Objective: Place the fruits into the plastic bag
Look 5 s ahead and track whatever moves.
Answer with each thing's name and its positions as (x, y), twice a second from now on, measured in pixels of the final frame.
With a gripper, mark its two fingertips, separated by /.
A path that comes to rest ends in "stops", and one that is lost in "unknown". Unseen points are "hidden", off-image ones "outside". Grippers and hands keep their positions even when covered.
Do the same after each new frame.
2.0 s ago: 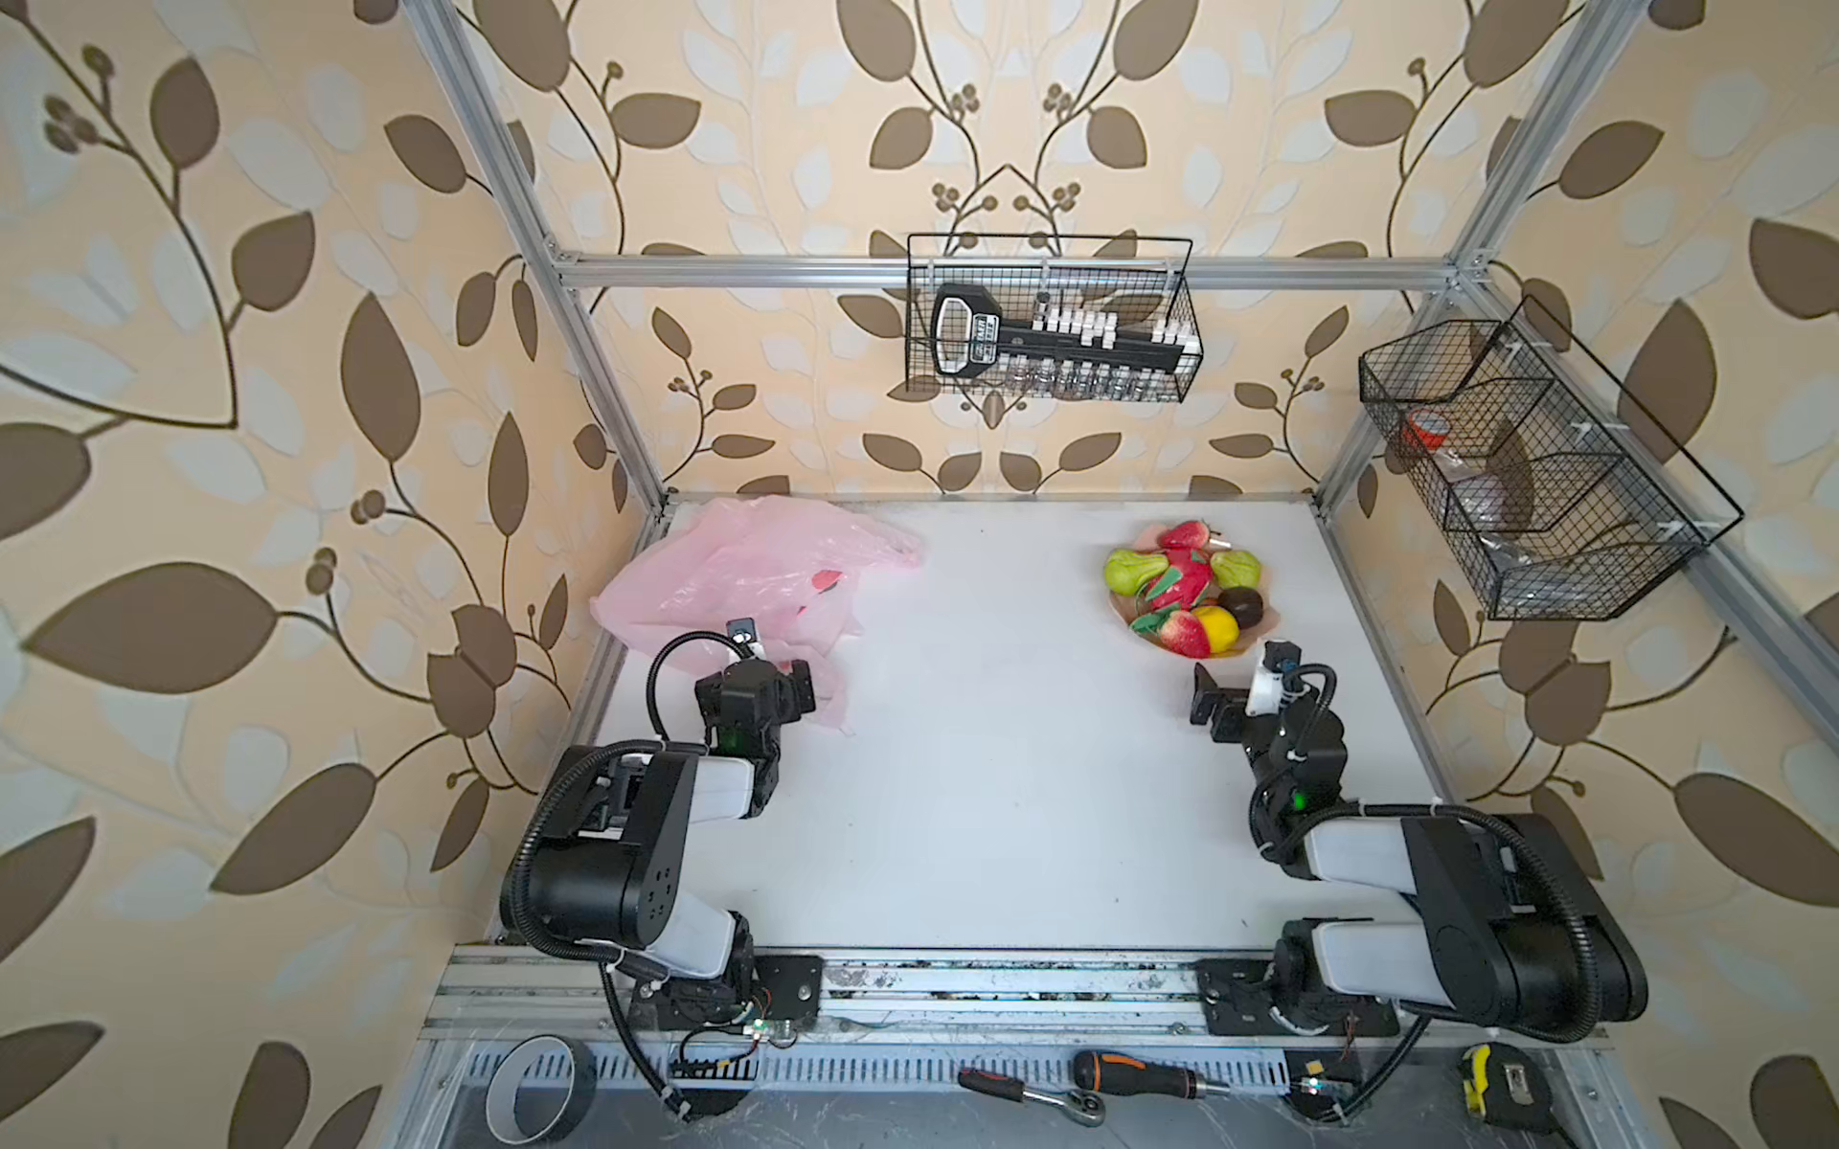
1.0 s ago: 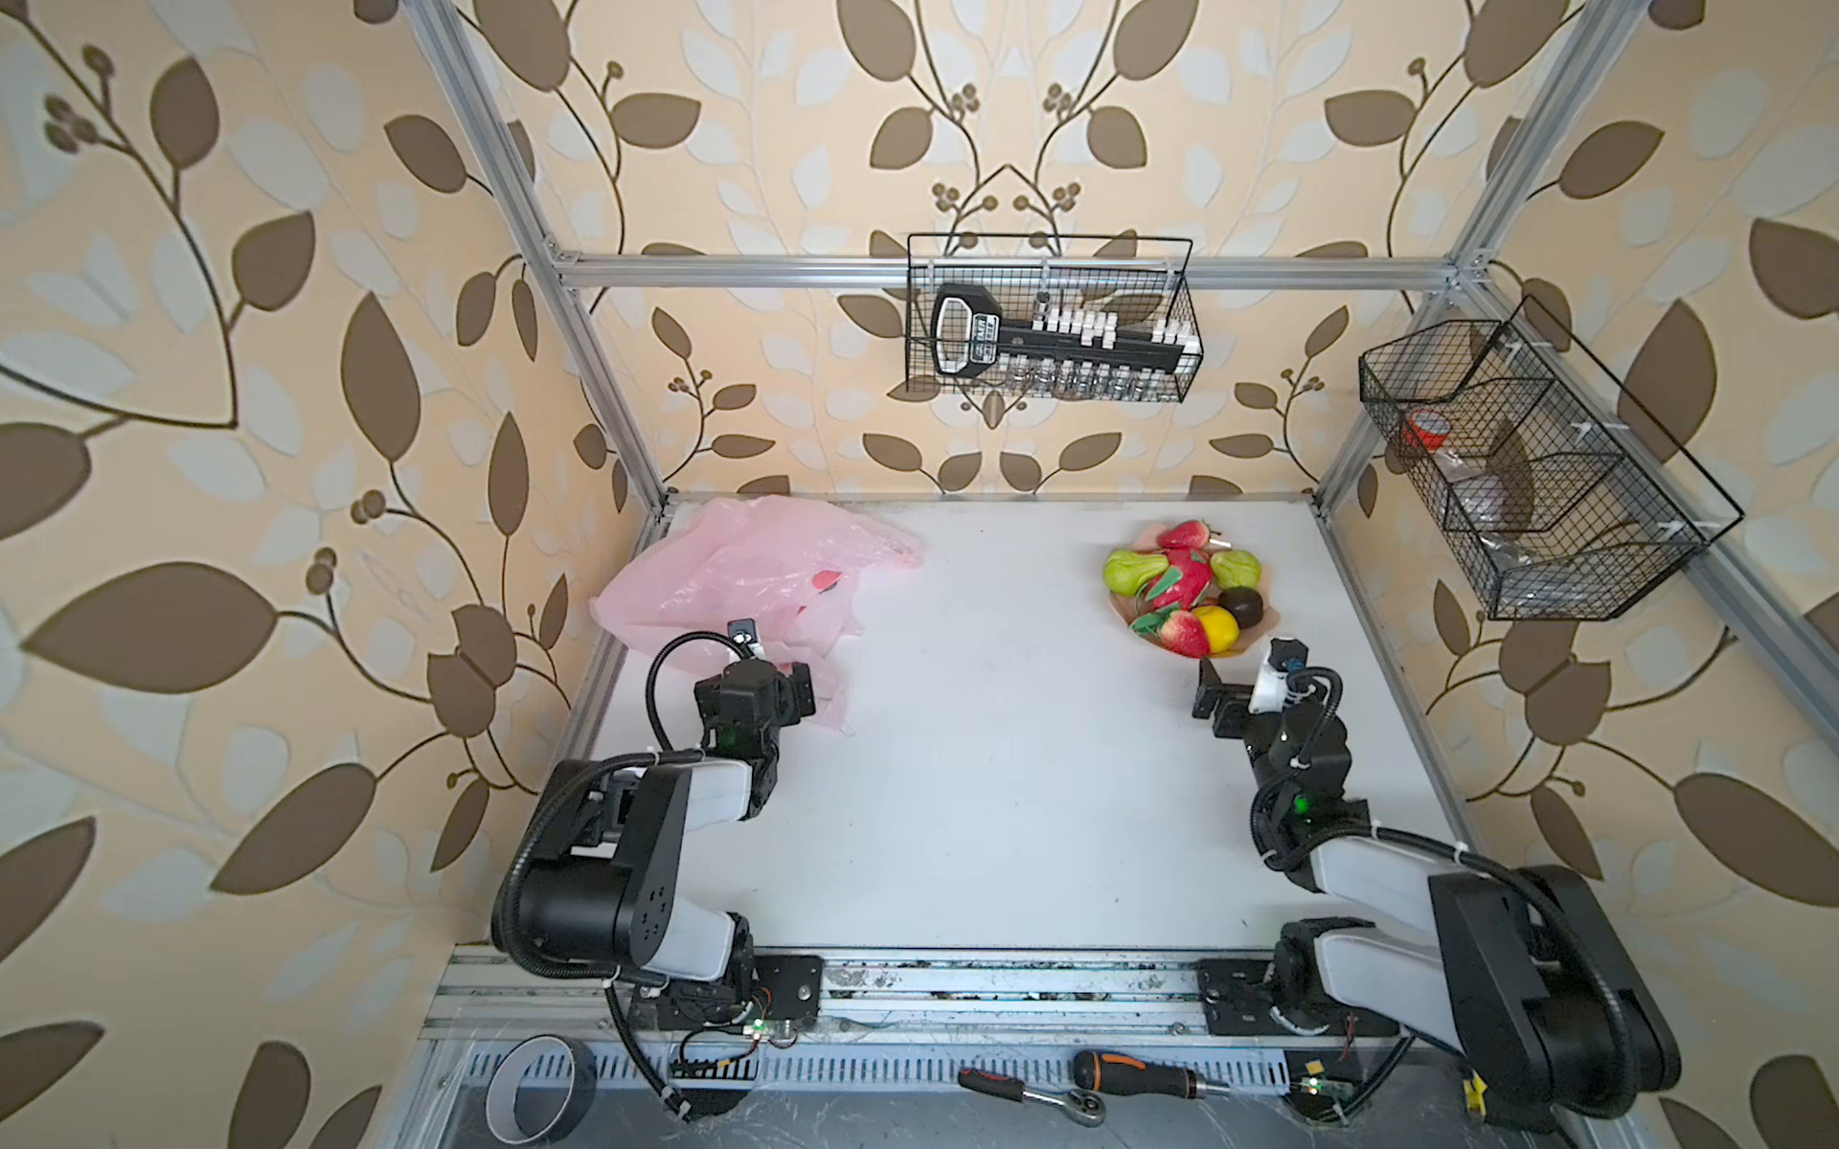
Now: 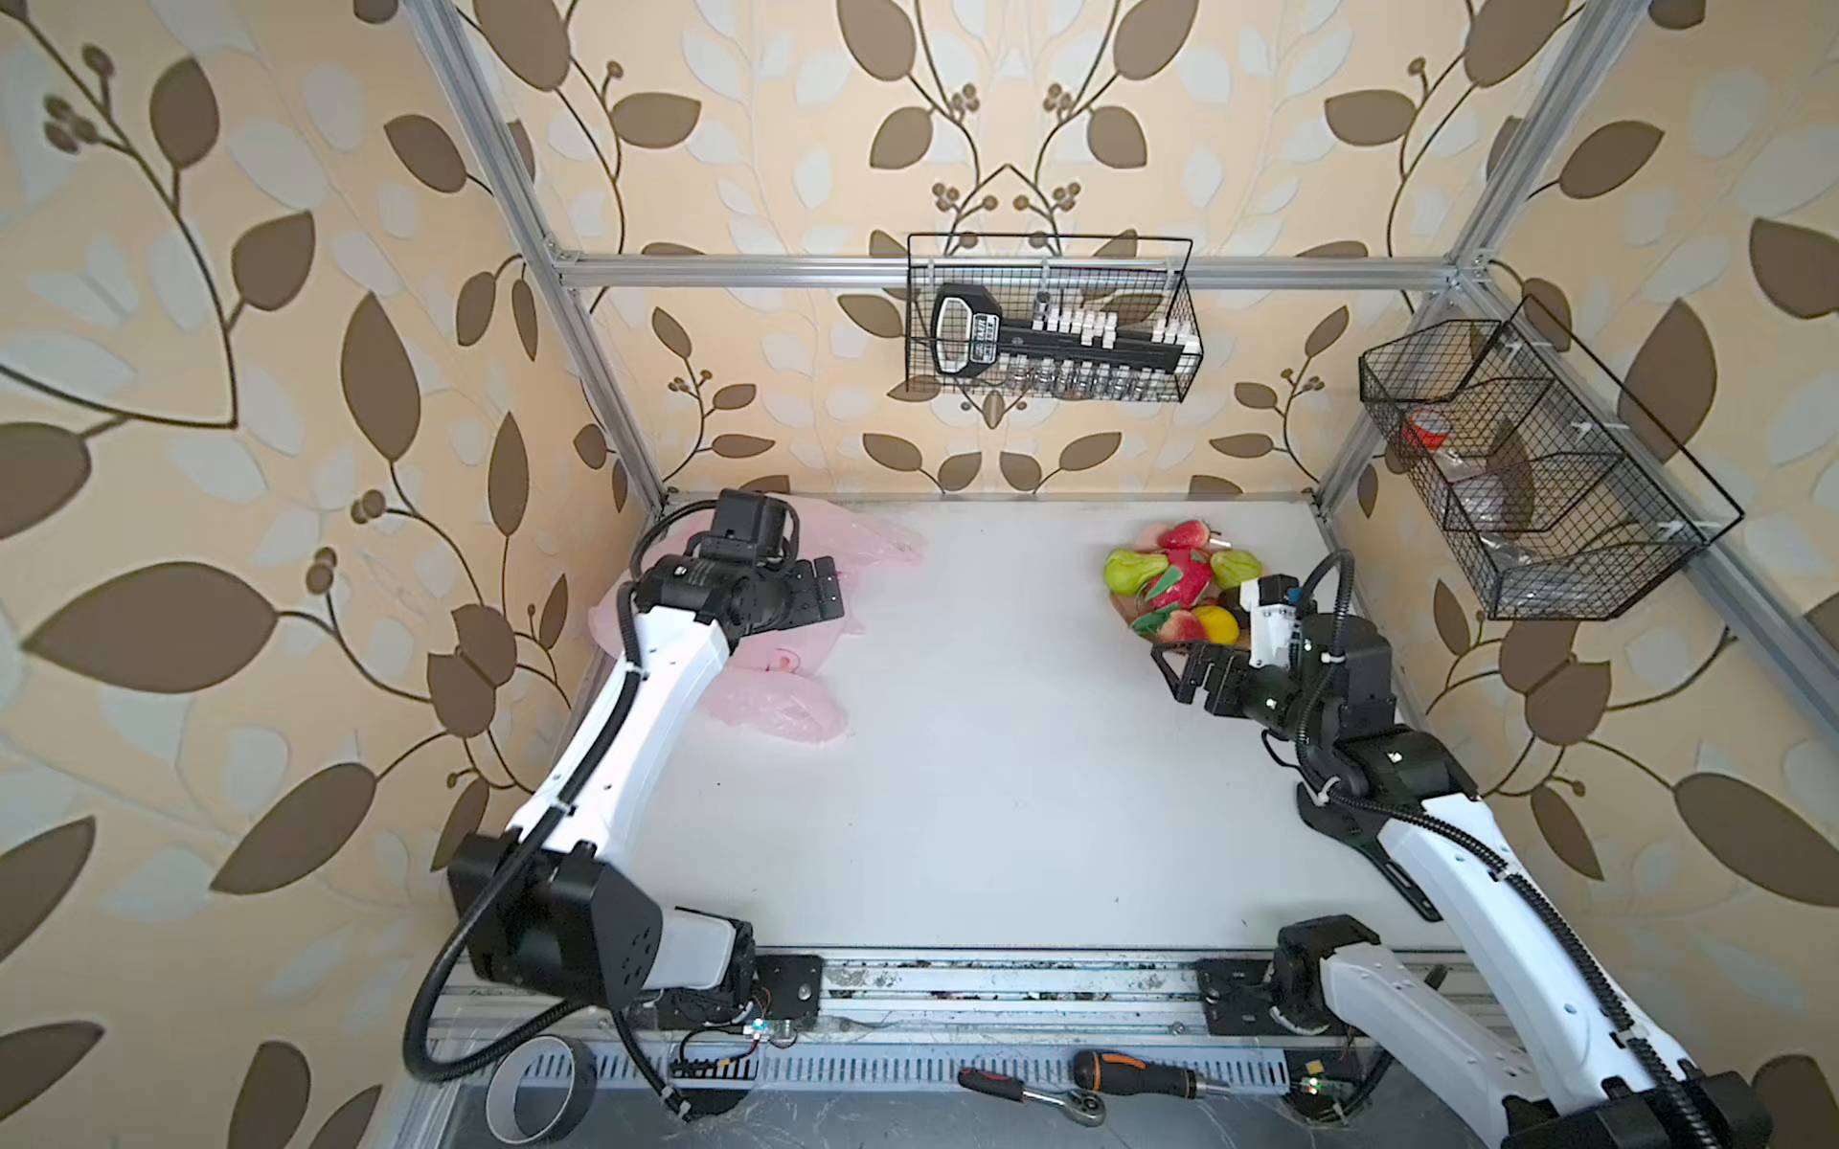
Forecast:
pink plastic bag: (753, 603) (753, 603) (753, 603) (753, 603) (763, 614) (783, 633) (816, 664) (840, 678) stops
robot's left gripper: (752, 610)/(829, 593) (751, 618)/(818, 622) (755, 608)/(812, 621) (764, 610)/(801, 621) (768, 594)/(770, 594) (765, 584)/(767, 584) (784, 606)/(786, 606) (808, 622)/(811, 621) (825, 619)/(828, 619) stops
robot's right gripper: (1155, 650)/(1214, 659) (1145, 675)/(1200, 684) (1148, 671)/(1197, 686) (1142, 674)/(1189, 692) (1139, 681)/(1185, 701) (1138, 683)/(1184, 706) (1139, 692)/(1188, 722) (1218, 655)/(1245, 704) (1251, 655)/(1262, 685) (1231, 654)/(1240, 677) (1232, 652)/(1236, 662)

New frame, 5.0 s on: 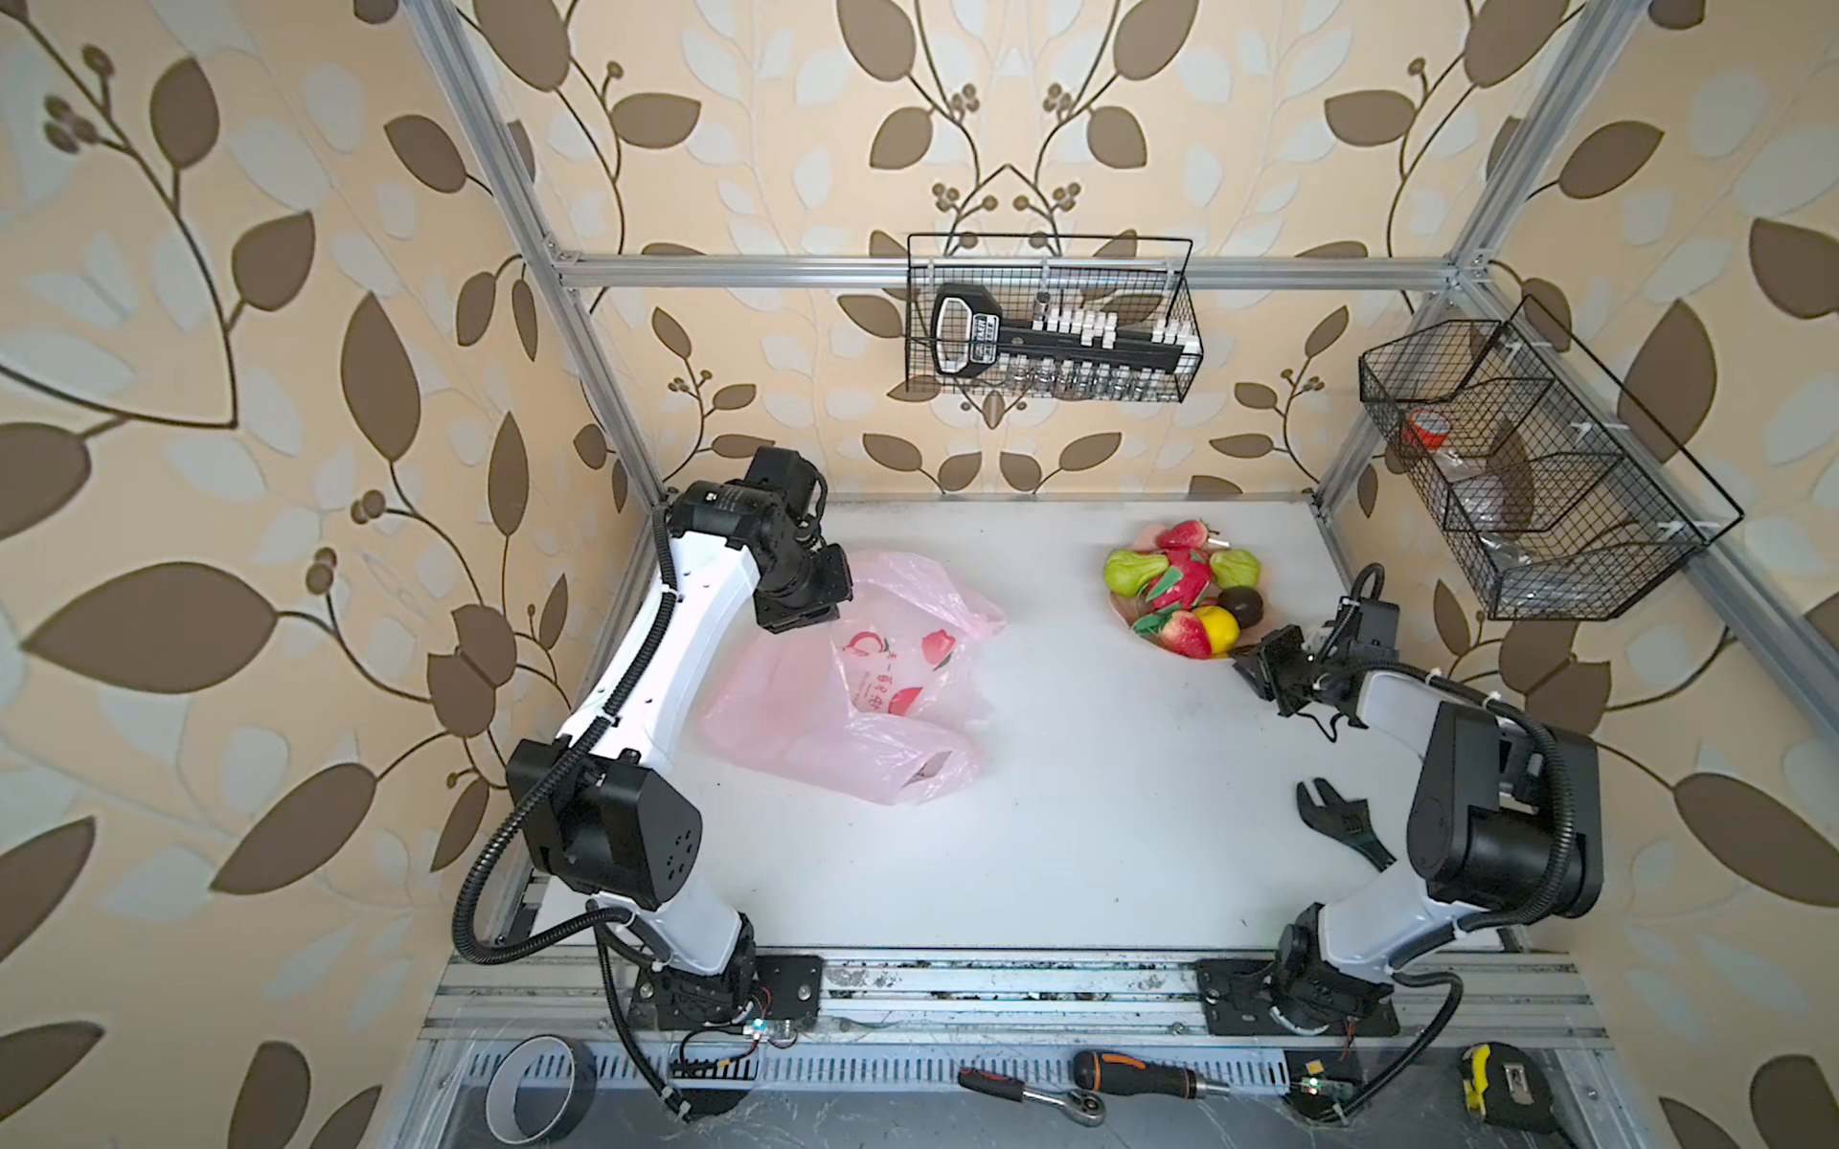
peach-coloured fruit bowl: (1190, 597) (1176, 602) (1144, 635) (1114, 679) (1103, 710) stops
green pear: (1132, 572) (1118, 583) (1087, 625) (1053, 677) (1038, 710) stops
green pear: (1236, 569) (1222, 566) (1188, 596) (1150, 634) (1134, 657) (1129, 664) (1129, 664) hidden hidden (1139, 664) (1141, 664)
red strawberry: (1184, 537) (1168, 539) (1129, 572) (1088, 612) (1068, 639) (1063, 646) (1063, 646) (1063, 646) (1063, 646) hidden hidden
pink dragon fruit: (1175, 586) (1164, 595) (1134, 631) (1104, 675) (1090, 700) (1086, 707) (1086, 707) hidden hidden hidden hidden
red-yellow peach: (1181, 635) (1177, 644) (1156, 683) (1132, 733) (1123, 762) stops
yellow lemon: (1215, 626) (1209, 631) (1182, 665) (1152, 710) (1143, 737) (1141, 744) (1141, 744) hidden hidden hidden hidden
dark brown round fruit: (1241, 606) (1232, 604) (1202, 635) (1168, 674) (1156, 698) (1152, 704) (1152, 704) hidden hidden hidden hidden
robot's left gripper: (834, 615)/(837, 614) (835, 614)/(837, 613) (836, 610)/(838, 609) (846, 613)/(848, 612) (855, 616)/(857, 615) (856, 624)/(858, 624) (858, 631)/(860, 630) (859, 635)/(861, 634) stops
robot's right gripper: (1232, 652)/(1236, 664) (1230, 654)/(1230, 655) (1210, 682)/(1211, 684) (1177, 748)/(1177, 750) (1173, 768)/(1178, 777) (1180, 723)/(1213, 767) (1101, 691)/(1148, 731) (1008, 700)/(1062, 751) stops

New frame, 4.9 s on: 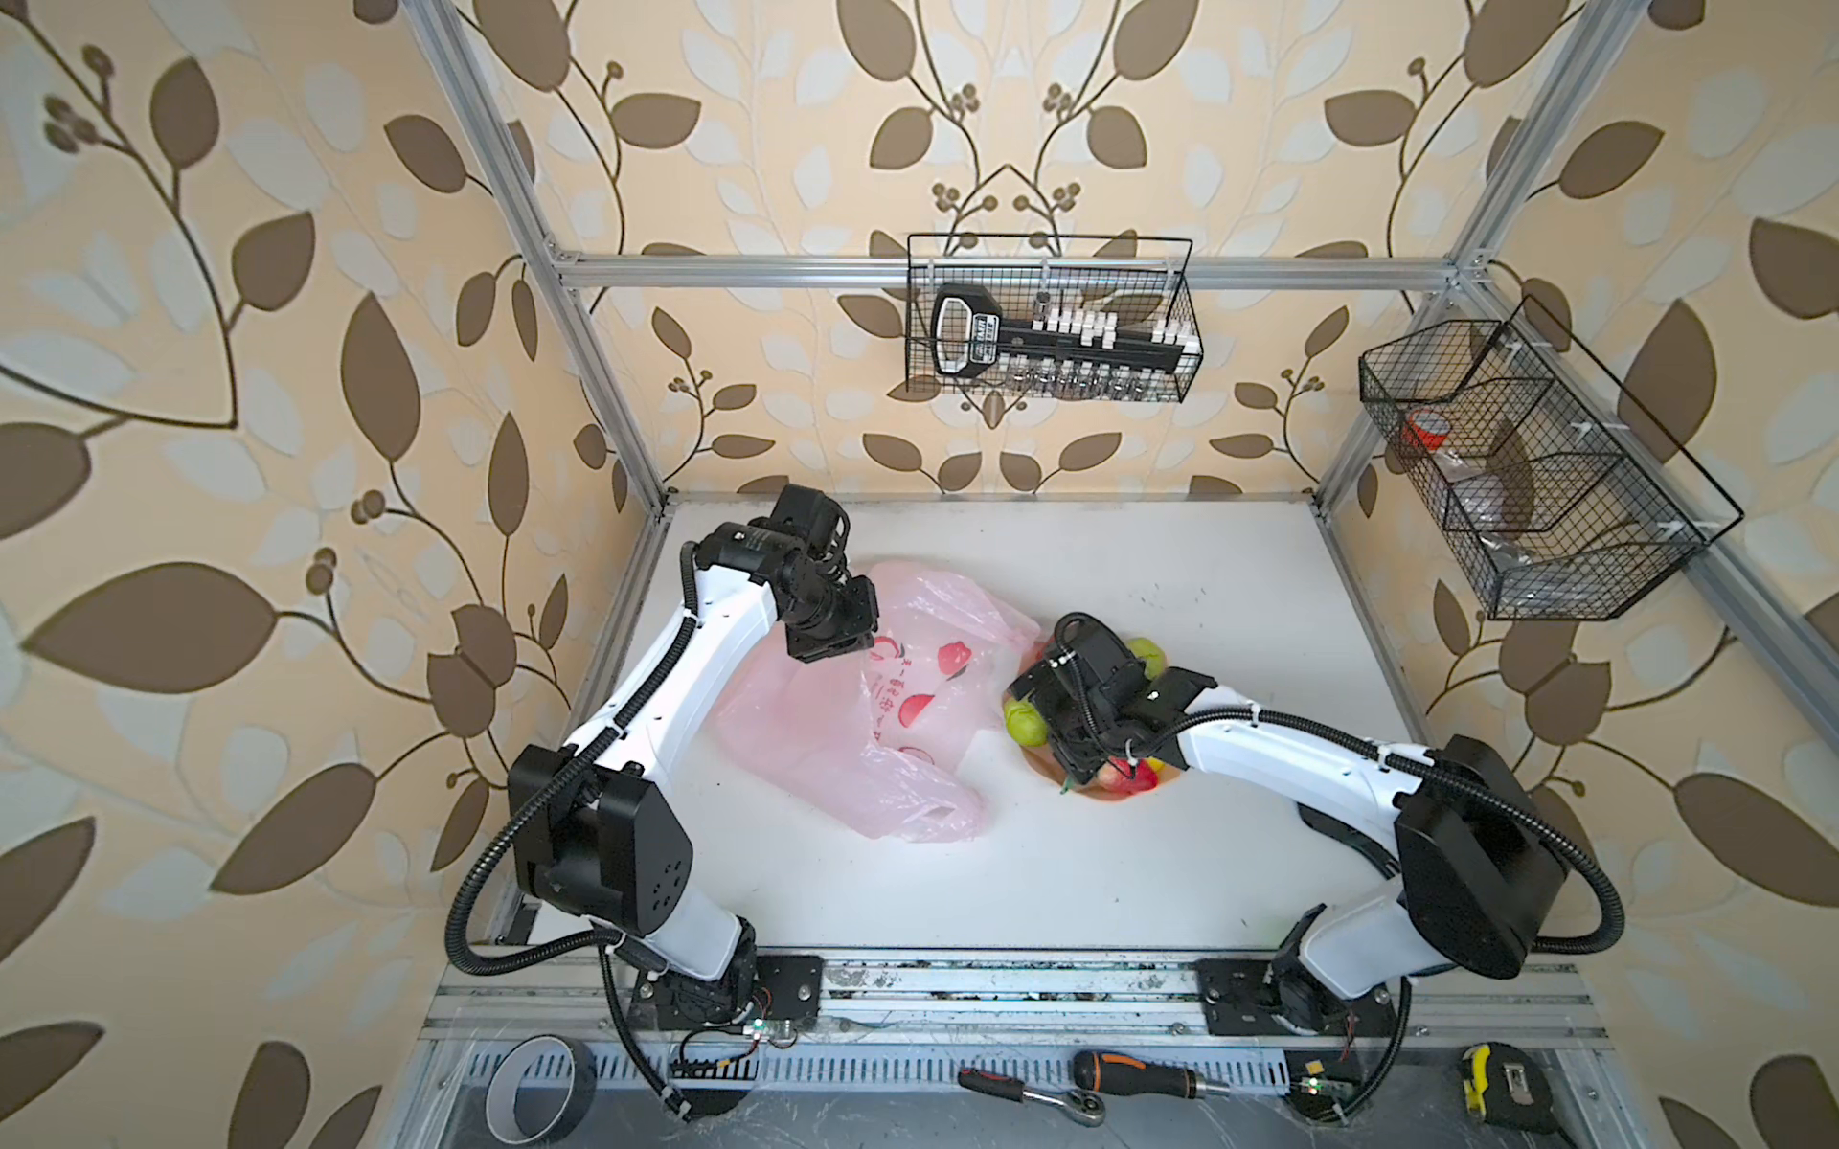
green pear: (1034, 718) (1034, 720) (1037, 724) (1042, 713) (1043, 703) (1011, 701) (953, 729) (921, 723) hidden hidden hidden
robot's right gripper: (1013, 691)/(1055, 751) (1018, 701)/(1051, 750) (1024, 707)/(1052, 745) (1035, 706)/(1059, 740) (1037, 687)/(1058, 721) (1005, 685)/(1024, 717) (944, 720)/(964, 750) (891, 714)/(910, 742) (837, 722)/(856, 749) (817, 722)/(848, 763) (815, 709)/(853, 757)

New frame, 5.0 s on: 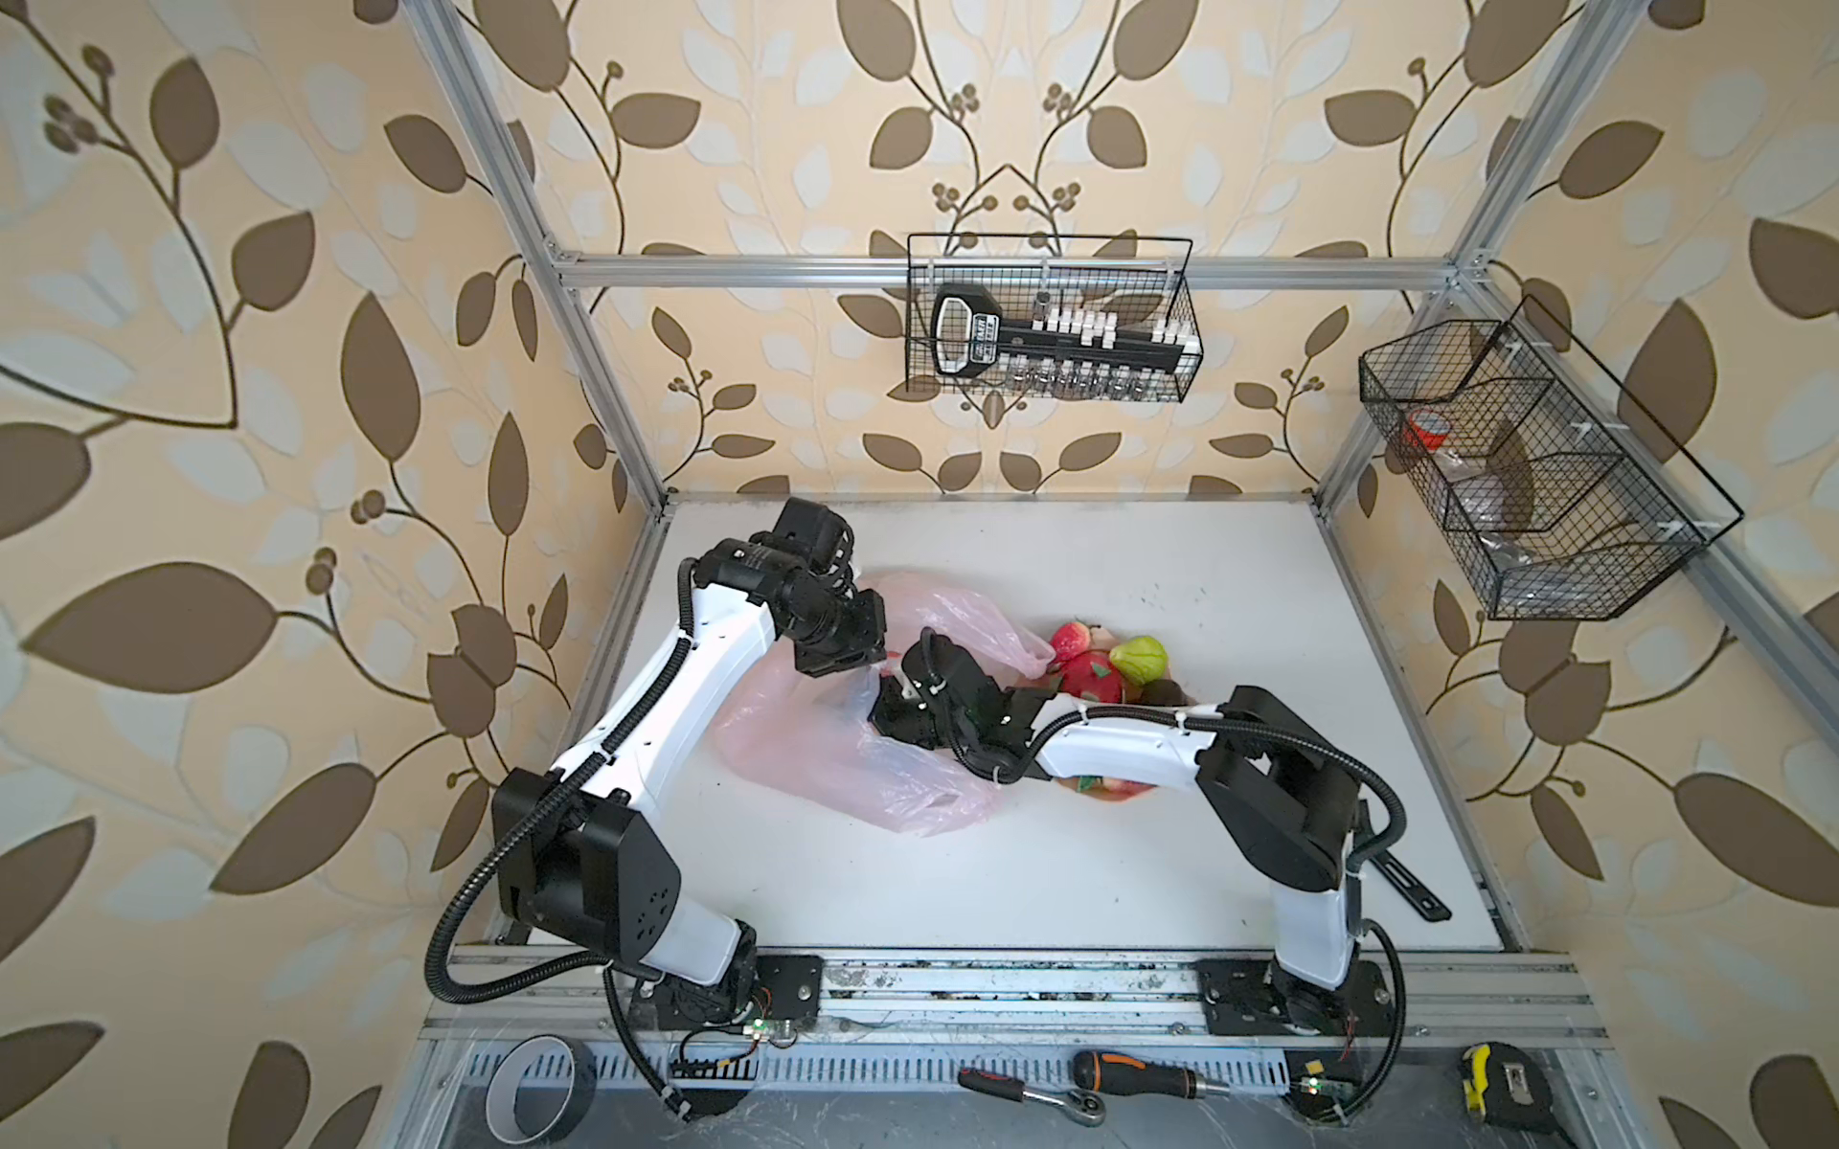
robot's right gripper: (816, 708)/(855, 756) (856, 732)/(903, 778) (902, 719)/(954, 760) (916, 697)/(968, 736) (926, 661)/(976, 700) (1014, 641)/(1068, 677) (1126, 659)/(1199, 678) (1121, 664)/(1195, 670) (1107, 651)/(1177, 655) stops

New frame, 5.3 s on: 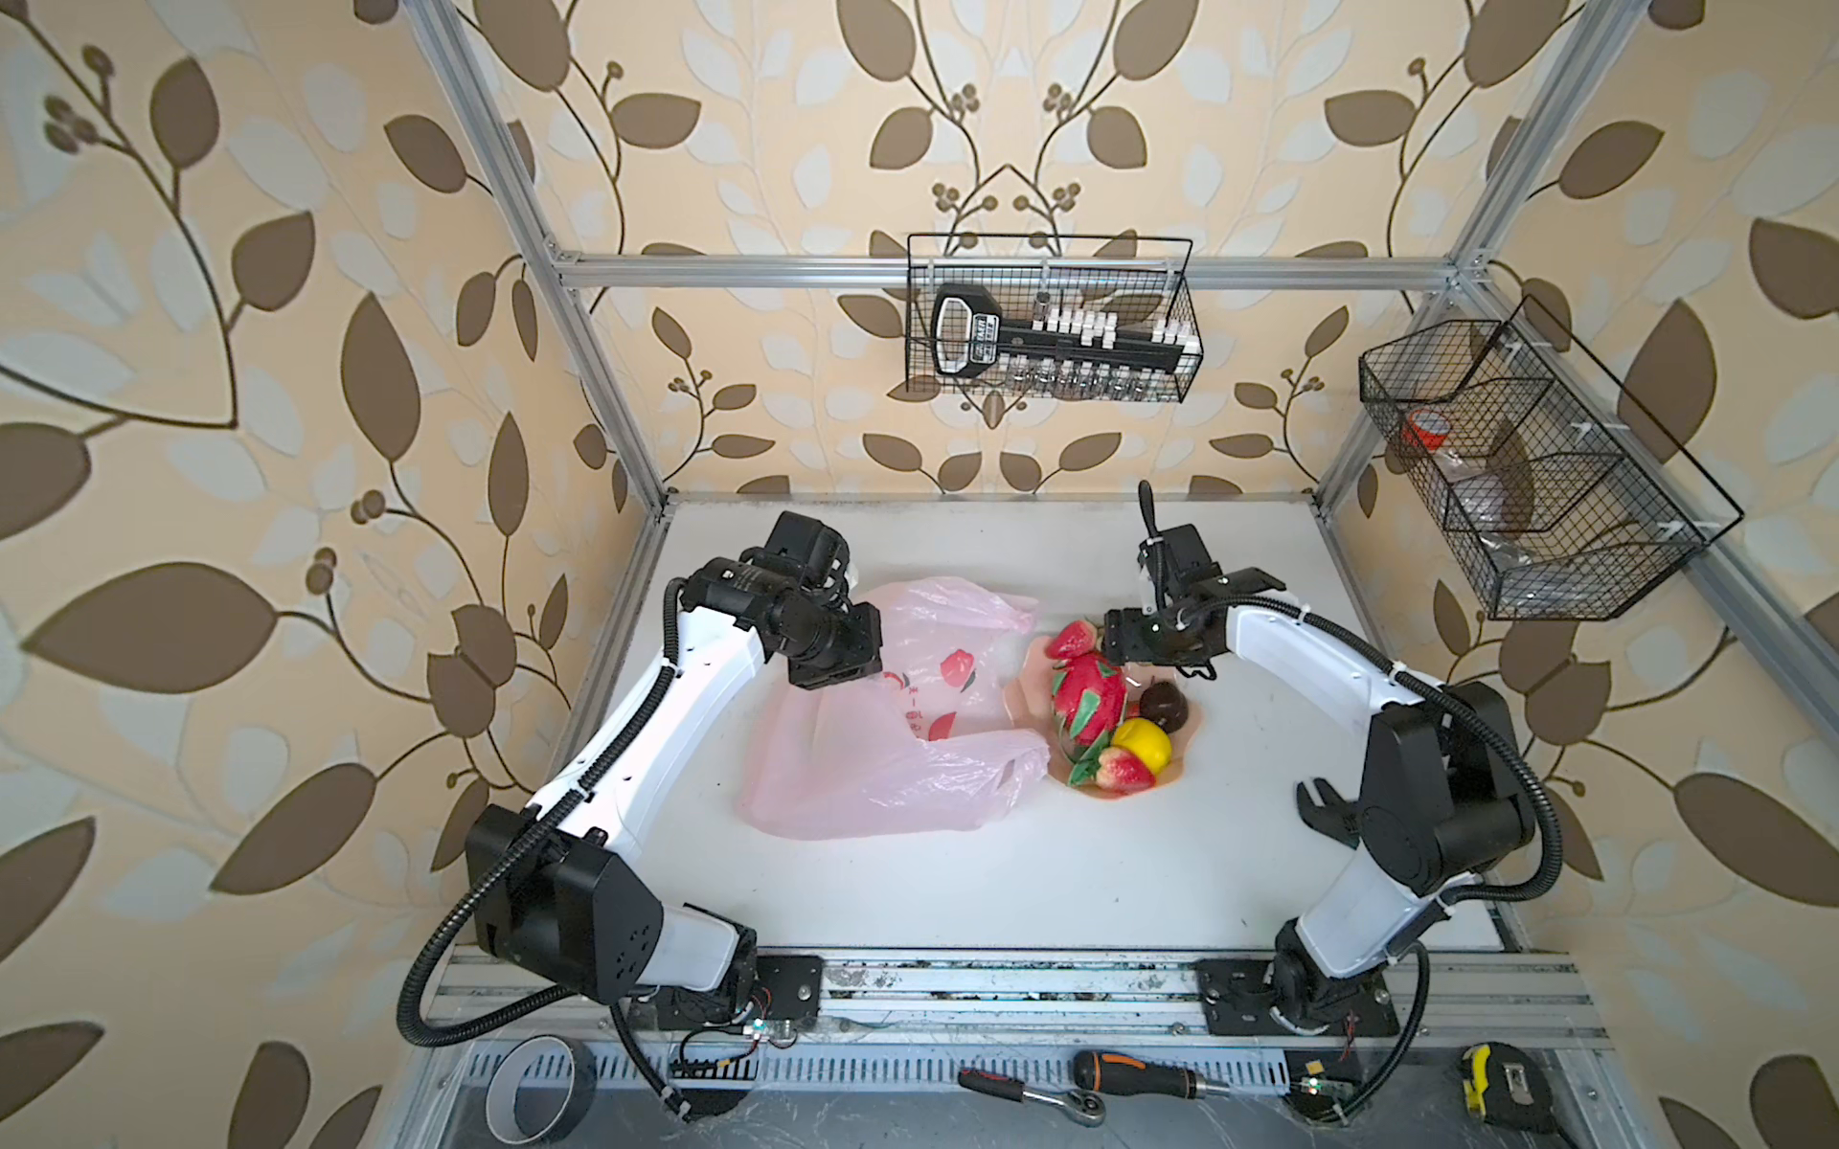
green pear: (1135, 658) (1136, 654) (1145, 657) (1121, 658) (1038, 680) (974, 710) (942, 736) (917, 739) hidden hidden hidden
robot's right gripper: (1106, 649)/(1162, 651) (1114, 661)/(1168, 662) (1128, 665)/(1182, 665) (1121, 663)/(1172, 661) (1001, 708)/(1045, 697) (960, 723)/(999, 720) (921, 743)/(954, 749) (864, 755)/(896, 766) (832, 740)/(865, 758) (834, 737)/(878, 763) (838, 722)/(886, 753)

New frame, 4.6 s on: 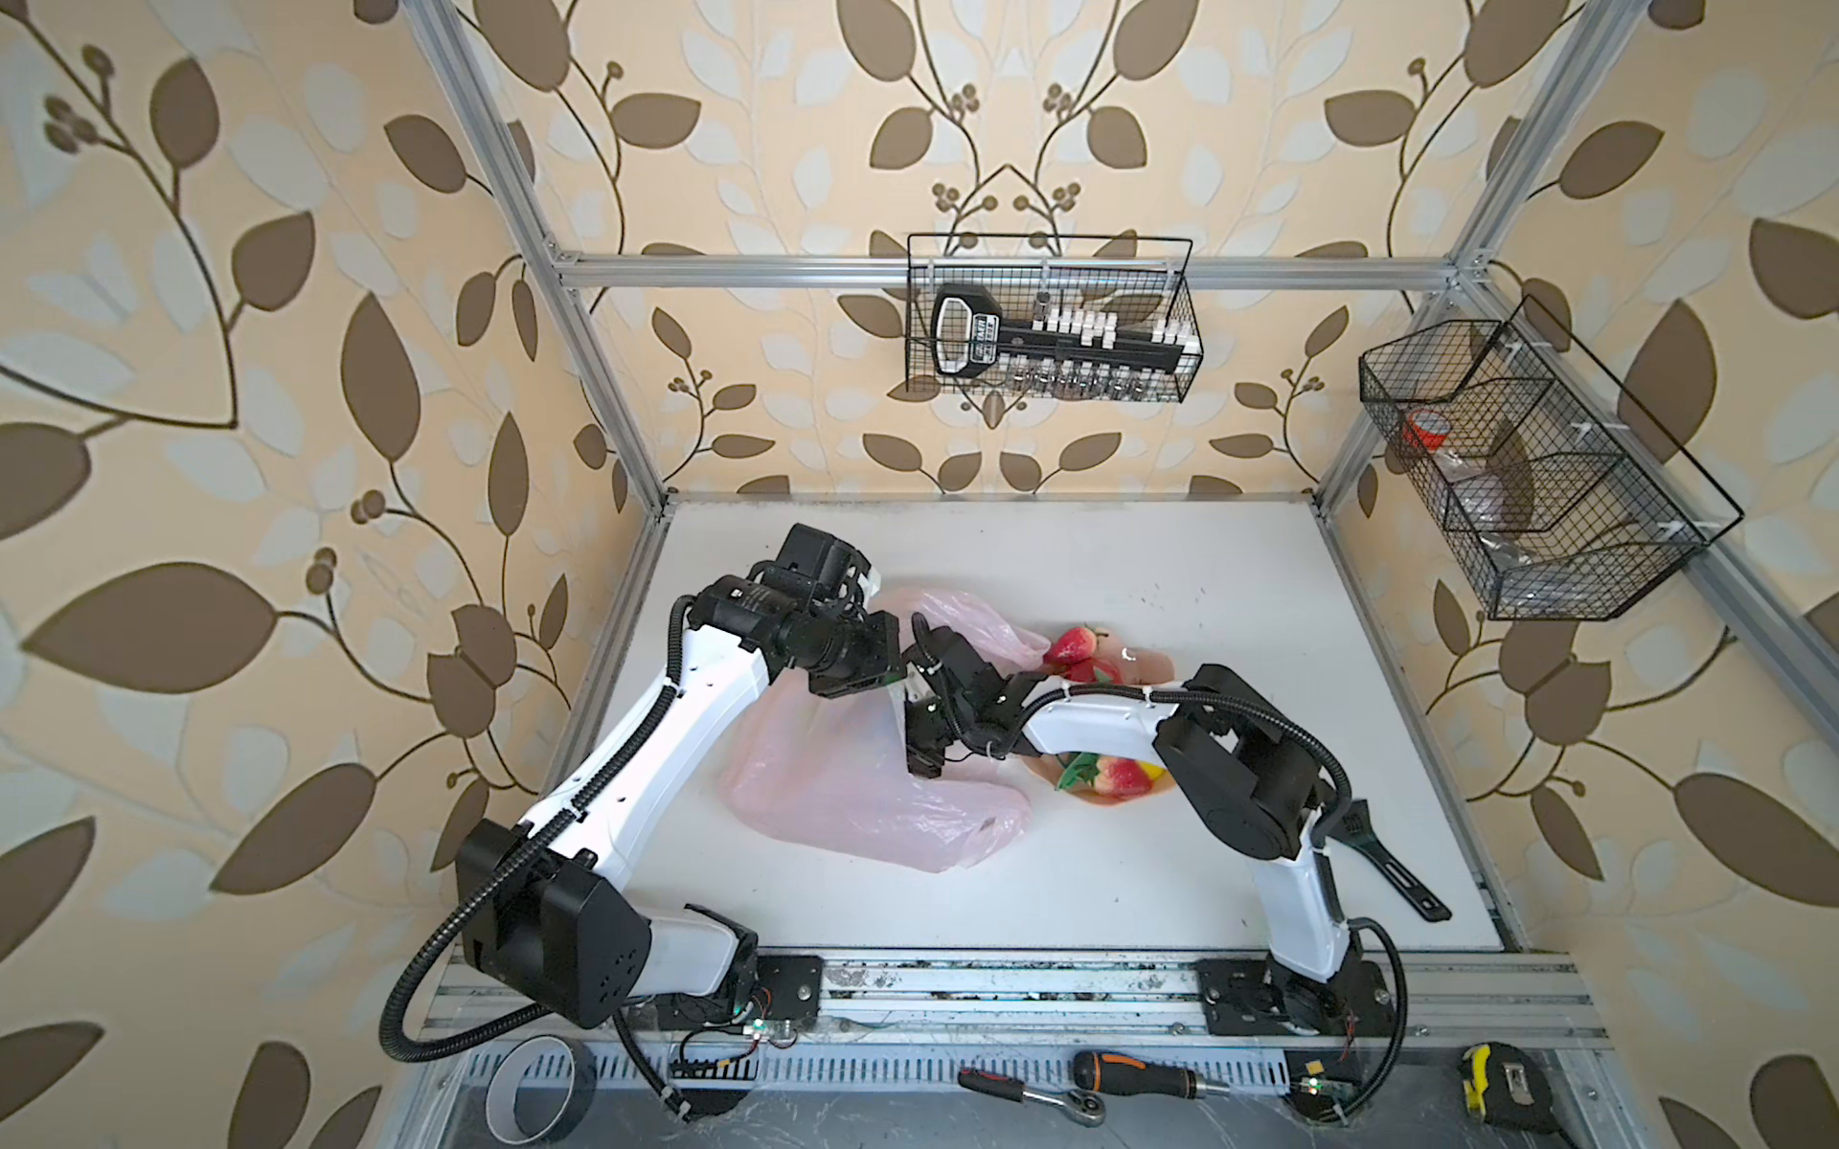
robot's right gripper: (834, 733)/(880, 761) (843, 725)/(891, 755) (868, 739)/(917, 770) (894, 736)/(944, 765) (942, 730)/(1000, 746) (1028, 750)/(1095, 737) (1091, 775)/(1162, 747) (1092, 779)/(1153, 753) (1089, 787)/(1145, 765) stops

